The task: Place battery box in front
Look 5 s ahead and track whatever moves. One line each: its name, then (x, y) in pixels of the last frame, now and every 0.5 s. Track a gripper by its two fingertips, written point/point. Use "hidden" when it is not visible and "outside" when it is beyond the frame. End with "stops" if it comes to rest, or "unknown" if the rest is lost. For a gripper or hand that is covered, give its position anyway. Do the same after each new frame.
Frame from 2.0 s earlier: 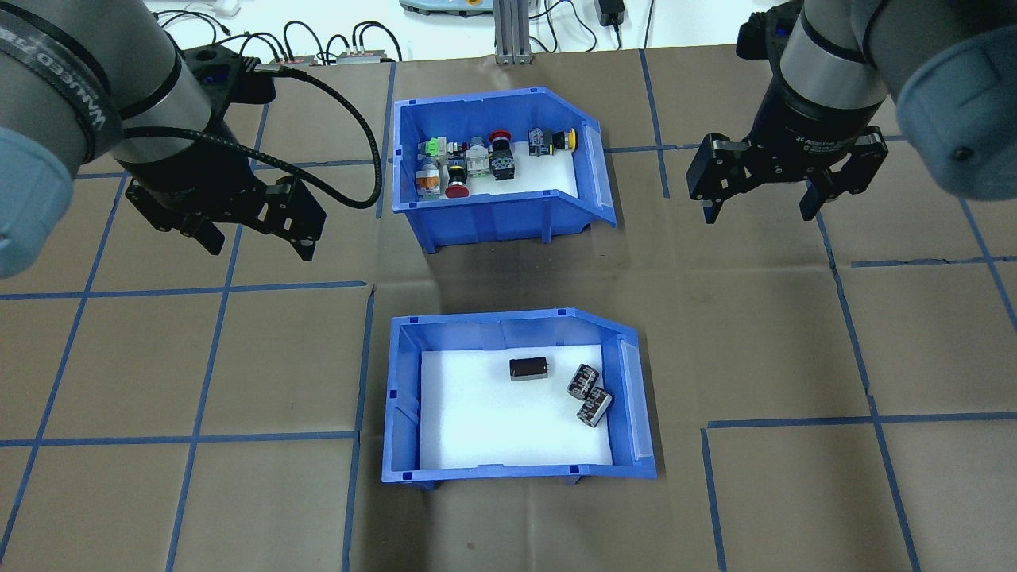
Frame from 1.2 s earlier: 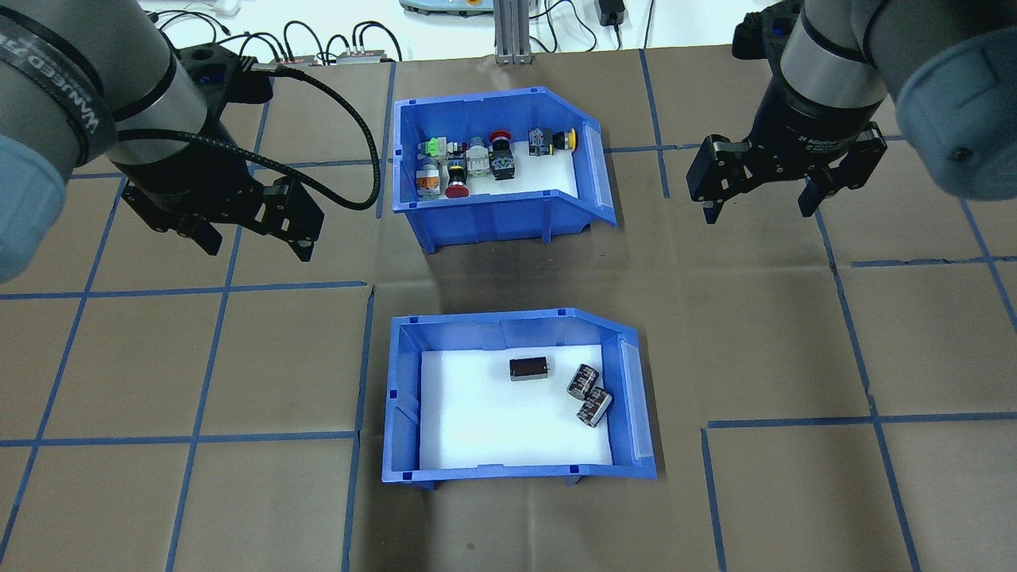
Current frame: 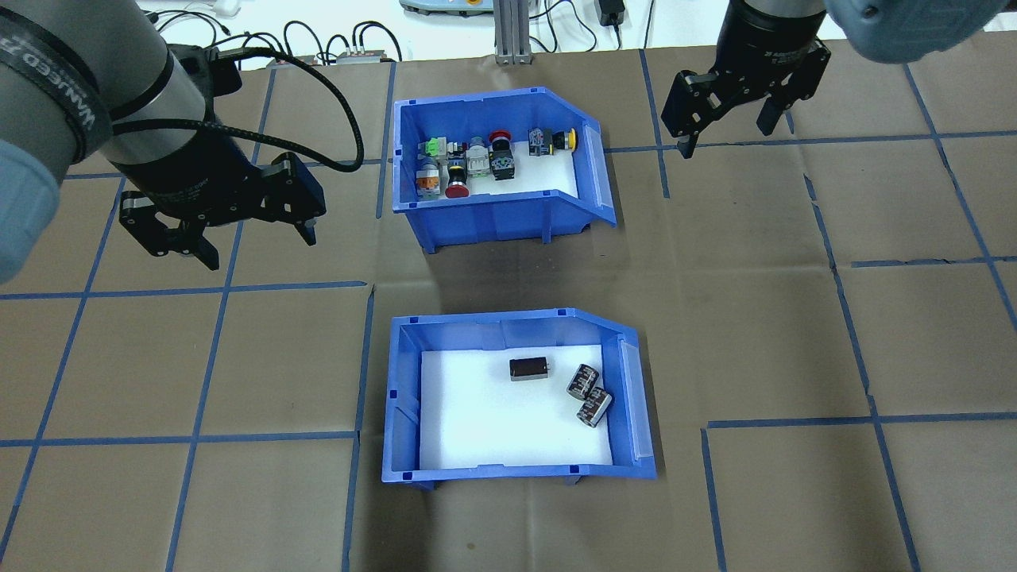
blue bin with black batteries: (518, 397) (518, 397) (518, 397) (518, 397) (518, 397) (518, 397) (511, 395) (496, 391) (445, 377) (390, 334) (364, 265)
blue bin with colored push buttons: (501, 168) (501, 168) (501, 168) (501, 168) (501, 168) (501, 168) (501, 169) (503, 171) (533, 123) (624, 86) (727, 76)
robot's left gripper: (220, 261)/(309, 239) (284, 318)/(353, 263) (384, 413)/(414, 338) (466, 483)/(466, 403) (478, 504)/(474, 427) (494, 468)/(494, 460) (515, 479)/(515, 479) (495, 473)/(495, 473) (428, 456)/(428, 456) (370, 407)/(370, 407) (328, 330)/(328, 329)
robot's right gripper: (686, 151)/(760, 130) (643, 139)/(693, 101) (569, 149)/(591, 99) (510, 183)/(514, 129) (467, 216)/(464, 164) (481, 245)/(479, 198) (478, 226)/(477, 217) (479, 211)/(479, 208) (502, 163)/(502, 160) (610, 119)/(610, 116) (728, 94)/(728, 92)

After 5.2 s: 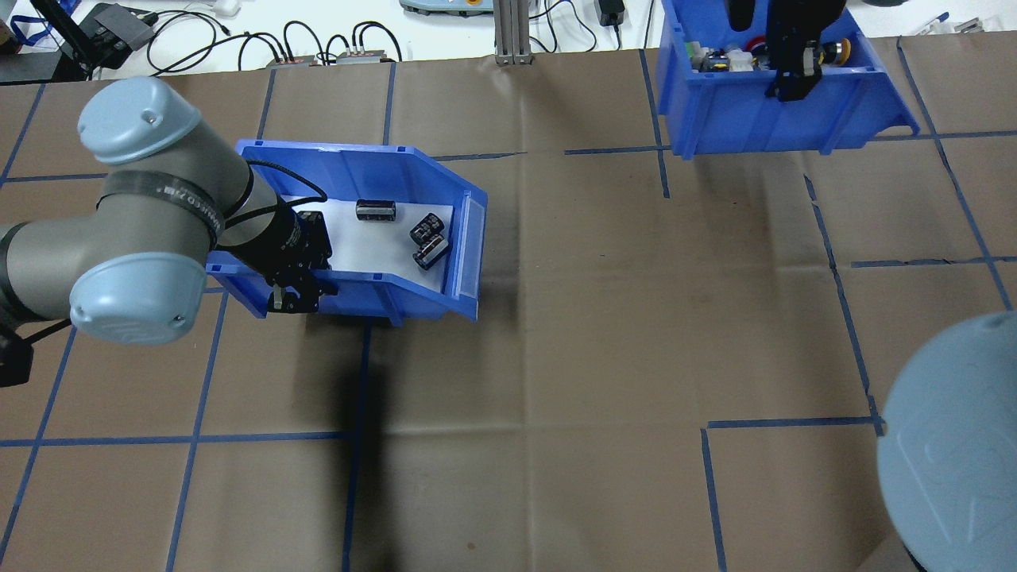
blue bin with black batteries: (351, 232) (406, 178) (478, 140) (518, 142) (530, 155) stops
blue bin with colored push buttons: (775, 71) (827, 125) (849, 181) (848, 202) (846, 214) (839, 245) (808, 283) (742, 312) (661, 327) (610, 342) (589, 353)
robot's left gripper: (333, 292)/(334, 290) (389, 229)/(390, 227) (466, 191)/(466, 188) (514, 197)/(515, 182) (527, 230)/(530, 178) (512, 218)/(522, 162) (389, 195)/(441, 148) (309, 163)/(385, 157) (273, 151)/(349, 156) (259, 172)/(338, 177) (245, 197)/(324, 201)
robot's right gripper: (774, 99)/(773, 96) (845, 152)/(844, 149) (868, 218)/(867, 215) (868, 245)/(866, 241) (866, 251)/(864, 247) (859, 285)/(857, 280) (820, 334)/(818, 330) (728, 370)/(727, 364) (638, 392)/(637, 387) (581, 411)/(581, 406) (548, 427)/(548, 421)

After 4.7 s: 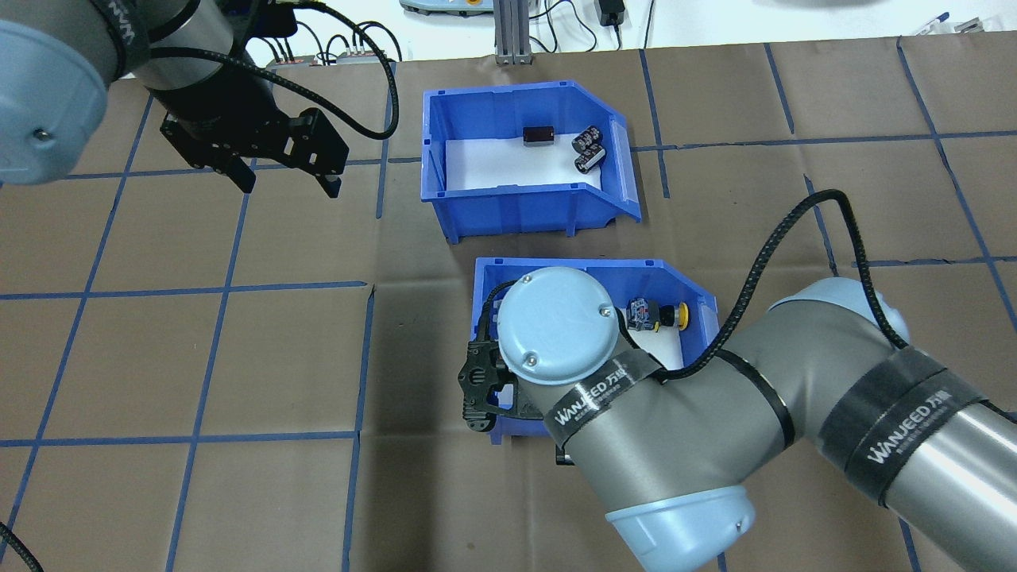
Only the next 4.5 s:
blue bin with colored push buttons: (599, 348) (585, 356) (578, 363) stops
robot's left gripper: (254, 185)/(333, 190) (244, 198)/(322, 202) (243, 198)/(321, 202) (235, 190)/(314, 195) stops
robot's right gripper: (570, 417)/(570, 412) (546, 432)/(546, 418) (549, 460)/(548, 386) (555, 450)/(556, 372) (598, 416)/(608, 335) (654, 334)/(689, 269) (682, 256)/(756, 227) (679, 180)/(764, 175) (687, 179)/(770, 182) (691, 180)/(775, 185)

